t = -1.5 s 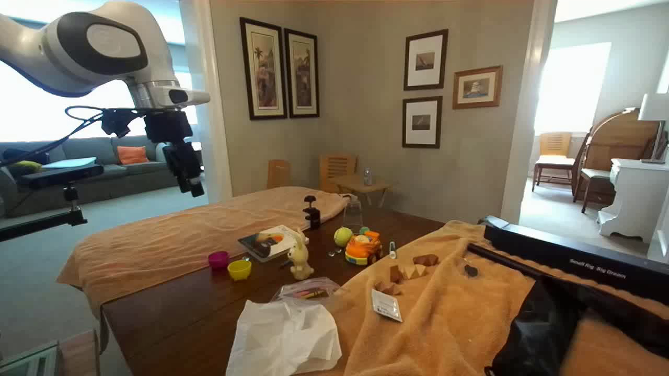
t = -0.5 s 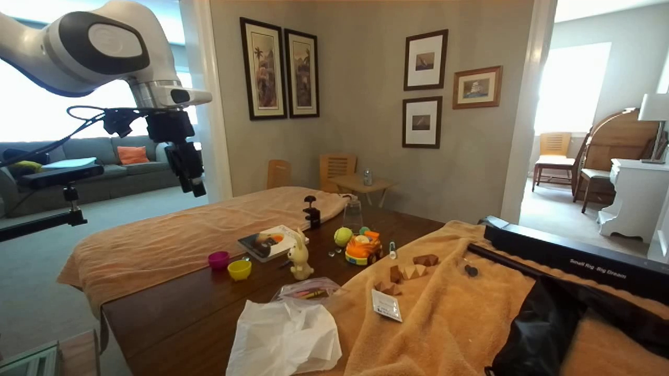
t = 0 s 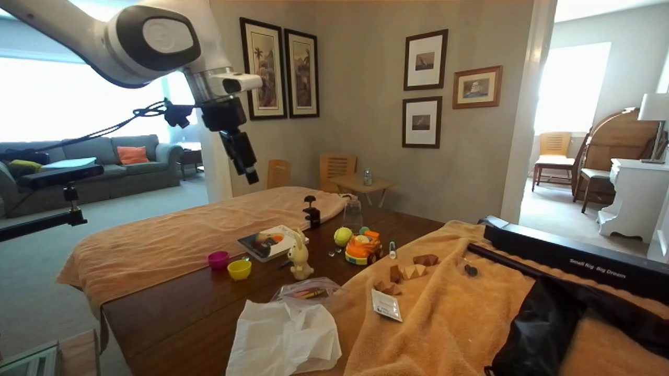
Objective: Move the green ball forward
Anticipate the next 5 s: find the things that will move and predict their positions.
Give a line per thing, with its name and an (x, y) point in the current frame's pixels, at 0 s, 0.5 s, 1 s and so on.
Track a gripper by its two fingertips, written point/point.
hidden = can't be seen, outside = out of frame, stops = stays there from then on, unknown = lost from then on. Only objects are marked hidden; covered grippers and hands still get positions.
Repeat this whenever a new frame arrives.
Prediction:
gripper: (254, 182)/(244, 174) (273, 180)/(262, 171) (284, 177)/(272, 167) (323, 180)/(309, 168) (327, 185)/(314, 174) (330, 186)/(316, 176) (335, 195)/(320, 185) (340, 209)/(321, 199) (349, 211)/(330, 201) (350, 210)/(331, 200) (355, 215)/(335, 205)

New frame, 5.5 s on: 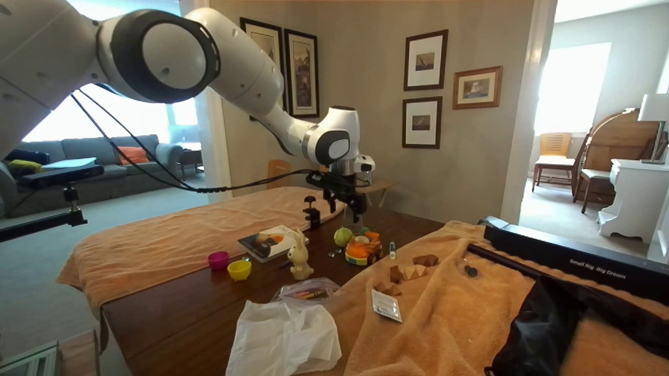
green tennis ball: (343, 237) (343, 237) (343, 237) (341, 237) (341, 237) (340, 237) (343, 235) (343, 234) (323, 228) (303, 231) (289, 237)
gripper: (355, 221)/(334, 212) (356, 228)/(335, 220) (356, 232)/(334, 223) (351, 234)/(337, 229) (351, 233)/(338, 229) (345, 233)/(332, 230) (352, 231)/(340, 228) (353, 229)/(340, 226) (334, 223)/(322, 220) (313, 225)/(301, 221) (302, 233)/(289, 229)

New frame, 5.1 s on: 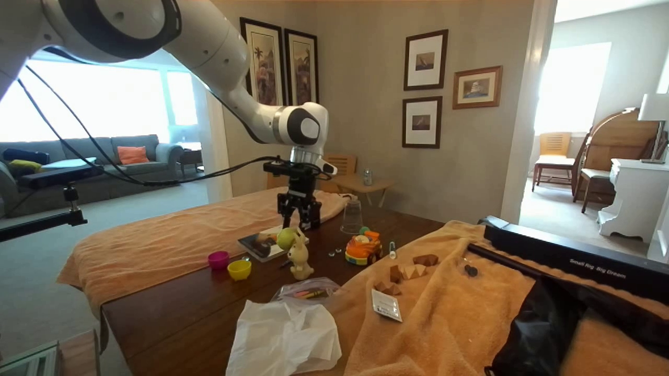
green tennis ball: (286, 239) (285, 243) (285, 243) (286, 244) (286, 245) (283, 248) (279, 252) (291, 252) (317, 252) (333, 250) (334, 250)
gripper: (300, 235)/(287, 231) (299, 240)/(286, 236) (298, 239)/(285, 235) (300, 240)/(287, 236) (301, 241)/(288, 237) (297, 243)/(284, 239) (292, 248)/(278, 244) (303, 246)/(289, 243) (338, 215)/(317, 209) (353, 193)/(333, 187) (356, 198)/(338, 191)

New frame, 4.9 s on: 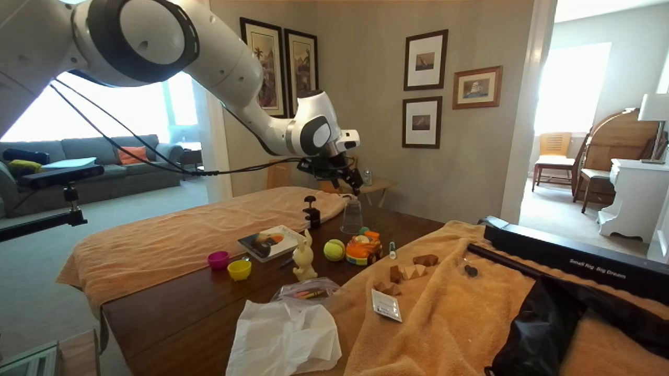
green tennis ball: (334, 250) (334, 250) (334, 250) (334, 250) (334, 250) (334, 249) (333, 249) (332, 249) (332, 249) (331, 248) (321, 230)
gripper: (357, 194)/(338, 187) (348, 206)/(331, 200) (344, 226)/(327, 219) (345, 239)/(327, 232) (343, 245)/(324, 237) (344, 248)/(325, 240) (344, 247)/(331, 242) (346, 246)/(328, 239) (345, 247)/(324, 239) (340, 250)/(325, 245) (330, 234)/(317, 228)

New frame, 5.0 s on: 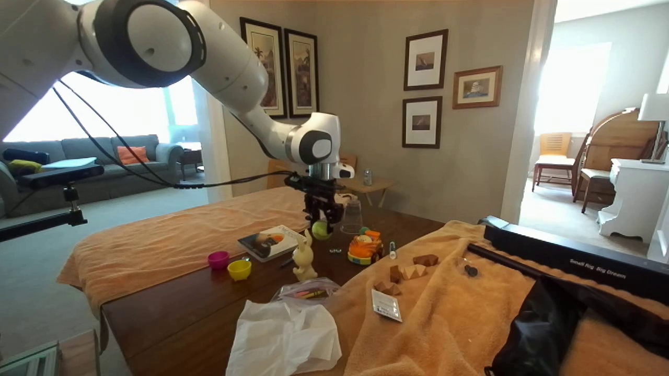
green tennis ball: (321, 230) (295, 192) (282, 199) (269, 210) (258, 220) (255, 221) (256, 224) (257, 236) (258, 253) (246, 256) (244, 256)
gripper: (330, 234)/(317, 228) (303, 194)/(292, 186) (289, 206)/(279, 197) (276, 221)/(266, 212) (264, 224)/(254, 215) (261, 225)/(249, 216) (265, 228)/(251, 221) (281, 233)/(266, 228) (312, 208)/(288, 212) (328, 192)/(306, 206) (320, 194)/(303, 201)

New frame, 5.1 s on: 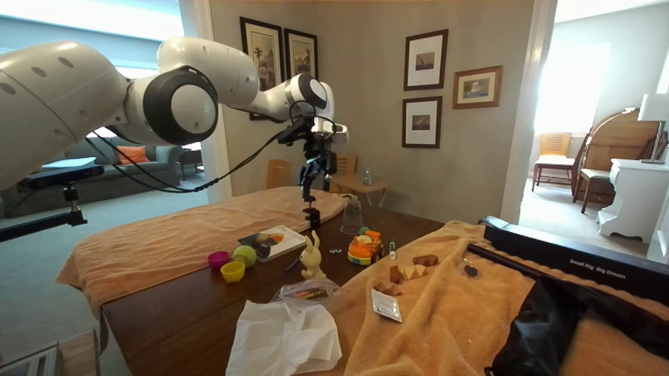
gripper: (325, 190)/(307, 198) (329, 190)/(311, 198) (343, 185)/(326, 193) (334, 190)/(318, 190) (331, 190)/(314, 189) (324, 193)/(306, 191) (327, 197)/(310, 193) (311, 200)/(294, 193) (312, 197)/(294, 192) (312, 205)/(292, 203) (313, 204)/(294, 202)

